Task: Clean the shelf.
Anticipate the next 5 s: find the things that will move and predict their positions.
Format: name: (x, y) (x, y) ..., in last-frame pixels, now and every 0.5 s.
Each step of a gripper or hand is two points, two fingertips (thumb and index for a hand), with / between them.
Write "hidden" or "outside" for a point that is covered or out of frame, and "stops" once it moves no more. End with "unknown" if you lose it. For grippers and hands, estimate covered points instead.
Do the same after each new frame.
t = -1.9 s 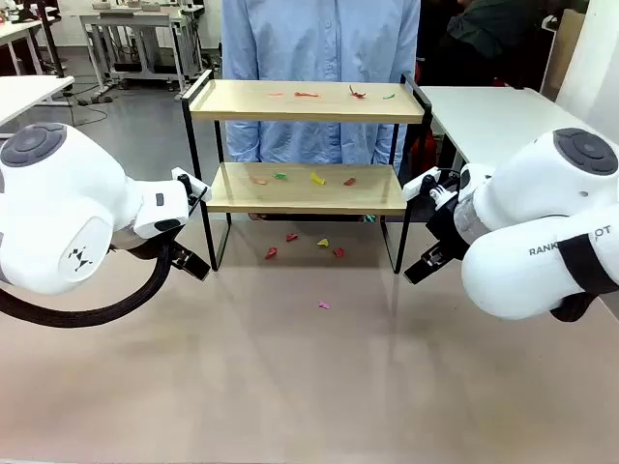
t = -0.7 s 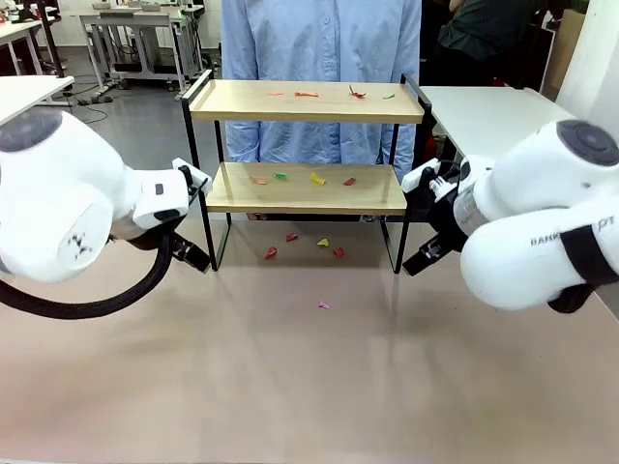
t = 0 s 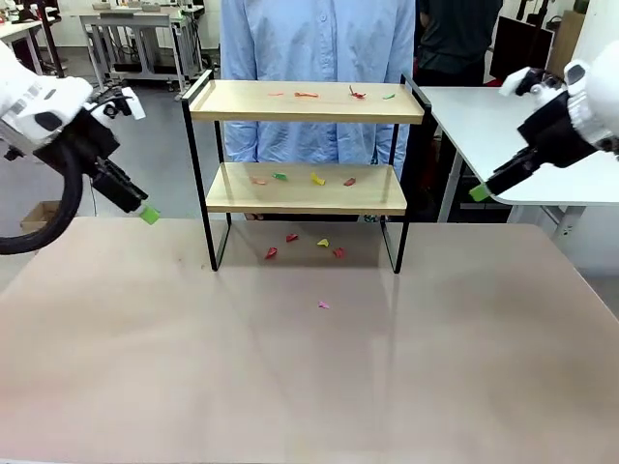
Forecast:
turquoise microfiber duster: (374, 198) (374, 198) (374, 198) (374, 198) (374, 198) (374, 198) (374, 198) (374, 195) (374, 192) (393, 165) (434, 115)
robot's left gripper: (156, 220)/(146, 201) (144, 227)/(149, 205) (146, 221)/(150, 200) (145, 205)/(155, 192) (142, 194)/(157, 181) (138, 187)/(153, 170) (129, 185)/(141, 166) (123, 182)/(135, 162) stops
robot's right gripper: (493, 179)/(469, 196) (499, 182)/(485, 202) (501, 179)/(486, 200) (493, 162)/(489, 177) (488, 183)/(493, 198) (492, 177)/(499, 193) (495, 175)/(502, 191) stops

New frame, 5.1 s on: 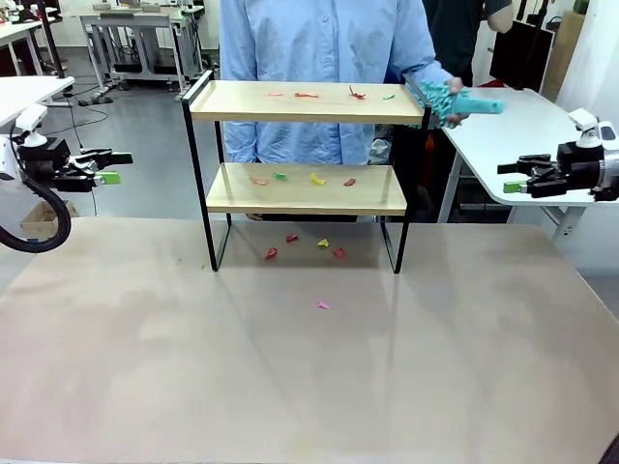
turquoise microfiber duster: (448, 101) (461, 120) (464, 126) stops
human hand on the left: (262, 215)/(258, 221) (266, 212)/(263, 219) (272, 208)/(268, 216) (277, 214)/(271, 220) (273, 215)/(268, 221) (266, 215)/(262, 221) stops
human hand on the right: (453, 92)/(452, 121) (465, 115)/(459, 146) (468, 122)/(460, 151) (475, 123)/(464, 152) (475, 122)/(464, 151) (475, 119)/(464, 148) (474, 119)/(464, 148) (474, 120)/(463, 148) (477, 121)/(465, 148) stops
robot's right gripper: (497, 172)/(503, 188) (497, 172)/(503, 188) (497, 172)/(503, 188) (497, 172)/(503, 188) (497, 173)/(503, 188) (527, 145)/(526, 149) (551, 116)/(527, 115) (550, 117)/(524, 114) (556, 98)/(520, 97) (534, 118)/(493, 118) (524, 136)/(483, 136)

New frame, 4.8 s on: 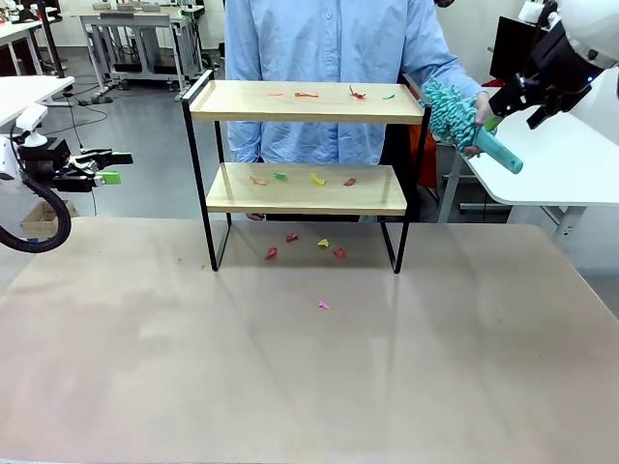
turquoise microfiber duster: (467, 125) (467, 125) (469, 125) (471, 125) (472, 123) (474, 112) (475, 122) (475, 125) (475, 125) (518, 163) (548, 212)
human hand on the right: (479, 123)/(466, 151) (479, 123)/(466, 151) (480, 123)/(467, 151) (482, 122)/(470, 150) (483, 119)/(471, 150) (499, 101)/(468, 144) (422, 166)/(420, 185) outside outside outside outside
robot's right gripper: (527, 127)/(487, 127) (519, 149)/(478, 148) (506, 158)/(482, 158) (509, 159)/(485, 159) (501, 158)/(495, 158) (506, 153)/(500, 153) (504, 159)/(498, 159) (504, 159)/(498, 159) (504, 159)/(498, 159) (548, 176)/(543, 176) outside

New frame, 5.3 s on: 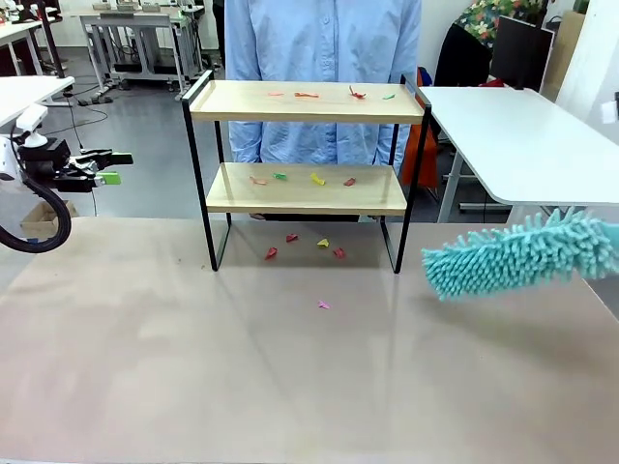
turquoise microfiber duster: (555, 251) (458, 291) (430, 297) (429, 300) (429, 300) (426, 291) (417, 271) (408, 250) (391, 228) (364, 202) (328, 163)
human hand on the left: (267, 212)/(263, 218) (267, 212)/(263, 218) (267, 212)/(263, 218) (277, 183)/(270, 190) (306, 120)/(298, 125) (323, 82)/(315, 86) (323, 82)/(316, 87) (324, 82)/(317, 88) (323, 81)/(317, 86) (322, 78)/(316, 82) (323, 75)/(317, 80)
robot's right gripper: outside (553, 274)/(554, 278) (512, 281)/(513, 285) (512, 285)/(514, 288) (513, 285)/(514, 288) (513, 285)/(514, 288) (513, 285)/(514, 288) (509, 280)/(510, 284) (474, 224)/(473, 227) (433, 215)/(430, 217) (425, 206)/(421, 206)

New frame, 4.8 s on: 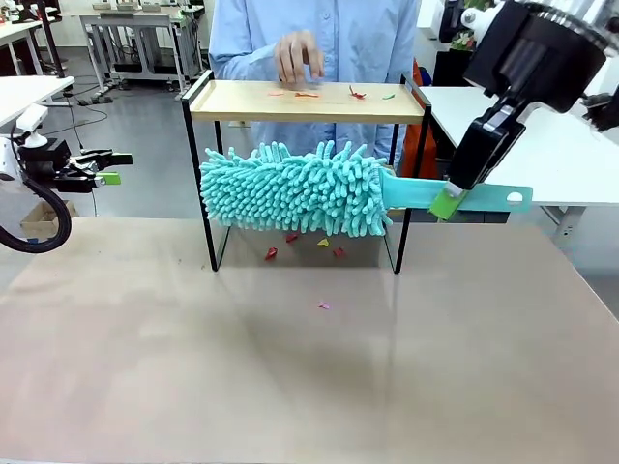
turquoise microfiber duster: (353, 192) (292, 123) (236, 73) (208, 55) (208, 62) (214, 78) (210, 84) (214, 87) (226, 85) (278, 81) (347, 79)
robot's right gripper: (437, 212)/(433, 213) (358, 144)/(350, 143) (248, 95)/(237, 91) (228, 90)/(217, 86) (217, 90)/(206, 86) (222, 100)/(213, 97) (202, 106)/(193, 103) (207, 110)/(199, 107) (213, 109)/(205, 106) (272, 108)/(265, 105) (352, 107)/(344, 104)

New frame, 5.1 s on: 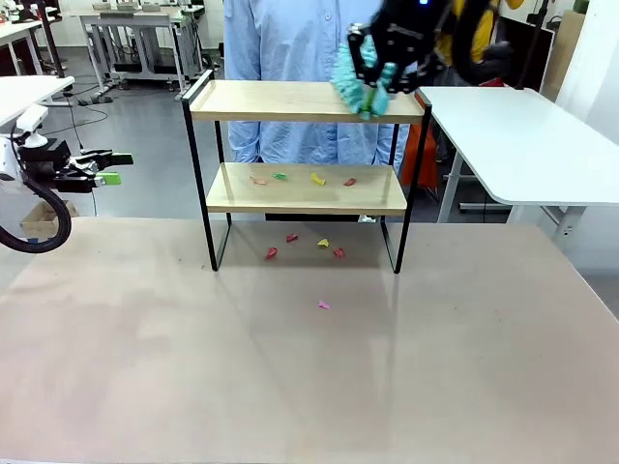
turquoise microfiber duster: (361, 78) (414, 77) (413, 79) (429, 67) (428, 66) (418, 132) (417, 223) (422, 271) (428, 293) (434, 315) (435, 320)
robot's right gripper: (369, 109)/(362, 107) (435, 108)/(427, 105) (431, 111)/(423, 109) (457, 90)/(449, 88) (479, 82)/(472, 80) (490, 134)/(486, 135) (499, 233)/(498, 237) (513, 294)/(514, 299) (525, 308)/(526, 313) stops

